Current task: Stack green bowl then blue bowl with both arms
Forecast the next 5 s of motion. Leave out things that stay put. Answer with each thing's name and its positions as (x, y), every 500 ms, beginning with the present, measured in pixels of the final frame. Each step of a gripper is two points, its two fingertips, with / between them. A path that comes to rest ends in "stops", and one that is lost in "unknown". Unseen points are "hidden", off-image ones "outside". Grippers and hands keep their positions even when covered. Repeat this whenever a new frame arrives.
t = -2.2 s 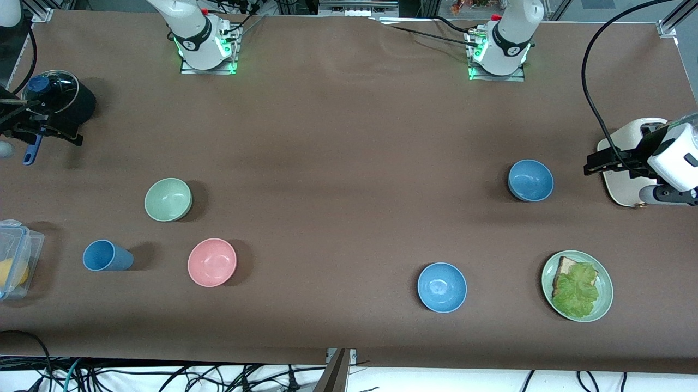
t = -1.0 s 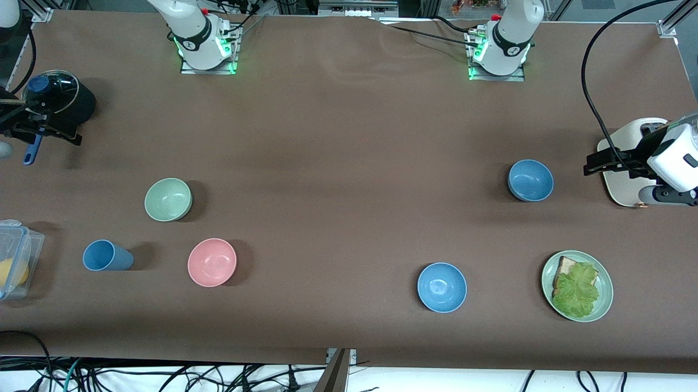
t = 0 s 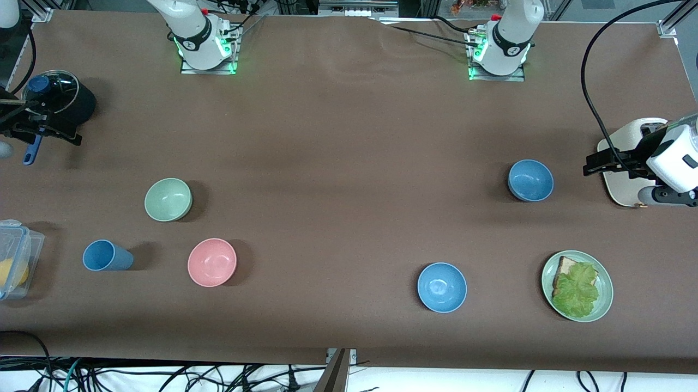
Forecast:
green bowl: (168, 199) (168, 199) (168, 199) (168, 199) (168, 199) (168, 199) (168, 199) (168, 198) (194, 190) (266, 185) (327, 189)
robot's right gripper: (36, 141)/(78, 142) (36, 141)/(78, 142) (36, 141)/(78, 143) (36, 141)/(78, 143) (53, 143)/(93, 143) (108, 185)/(138, 188) (137, 192)/(161, 196) (151, 196)/(154, 196) (155, 186)/(156, 187) (248, 178)/(249, 179) (328, 179)/(329, 179)

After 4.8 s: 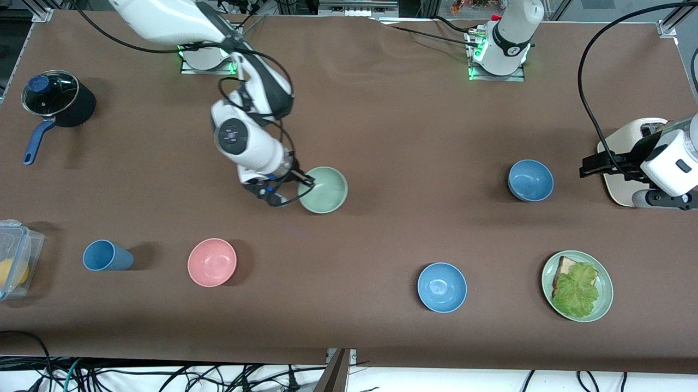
green bowl: (323, 189) (333, 189) (343, 188) (352, 187) stops
blue bowl: (530, 181) (530, 181) (530, 181) (530, 181) (530, 181) (530, 181) (523, 189) (467, 196) (389, 184) (354, 180) (352, 185)
robot's left gripper: (583, 173)/(624, 175) (577, 176)/(616, 178) (558, 178)/(594, 180) (557, 186)/(587, 189) (541, 185)/(567, 189) (538, 184)/(551, 186) (545, 191)/(546, 191) (489, 202)/(490, 202) (399, 182)/(401, 182) (369, 179)/(371, 179) (364, 183)/(375, 182)
robot's right gripper: (305, 181)/(306, 181) (335, 176)/(338, 177) (318, 181)/(337, 193) (196, 176)/(226, 189) (89, 156)/(127, 163) (77, 159)/(116, 164) (56, 137)/(95, 144) (56, 132)/(96, 138) (51, 135)/(92, 141) stops

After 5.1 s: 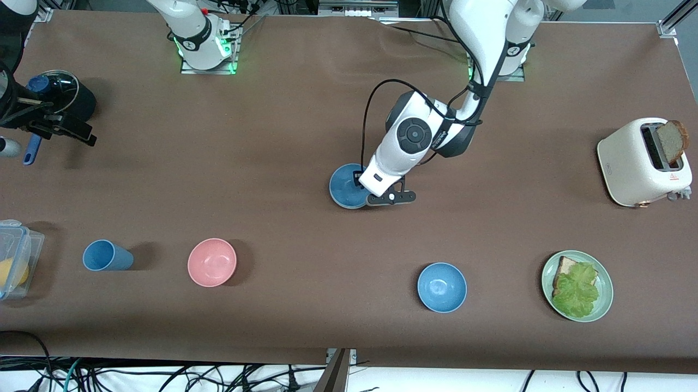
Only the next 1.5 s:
robot's left gripper: (362, 185)/(378, 184) (390, 195)/(423, 191) (509, 188)/(547, 185) (571, 165)/(611, 165)

